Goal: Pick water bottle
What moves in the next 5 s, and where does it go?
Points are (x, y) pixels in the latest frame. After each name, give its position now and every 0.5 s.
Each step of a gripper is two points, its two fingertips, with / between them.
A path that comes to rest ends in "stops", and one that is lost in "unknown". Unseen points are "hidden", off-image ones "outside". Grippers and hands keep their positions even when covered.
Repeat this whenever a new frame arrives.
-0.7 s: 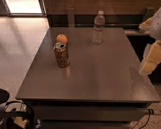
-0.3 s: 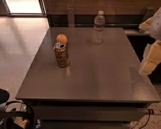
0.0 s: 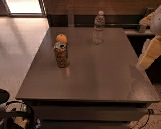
robot gripper: (139, 68)/(140, 22) (130, 54)/(143, 17) (120, 40)/(139, 12) (113, 32)/(134, 9) (113, 31)/(134, 9) (107, 30)/(126, 11) (100, 29)/(118, 13) (97, 30)/(114, 16) (94, 30)/(108, 18) (92, 29)/(104, 20) (93, 27)/(100, 21)

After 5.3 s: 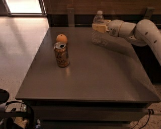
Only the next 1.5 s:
clear plastic water bottle: (98, 29) (97, 27) (98, 20) (98, 13)
robot gripper: (93, 26)/(98, 21) (93, 25)/(98, 19) (92, 18)/(98, 12) (92, 12)/(98, 5)

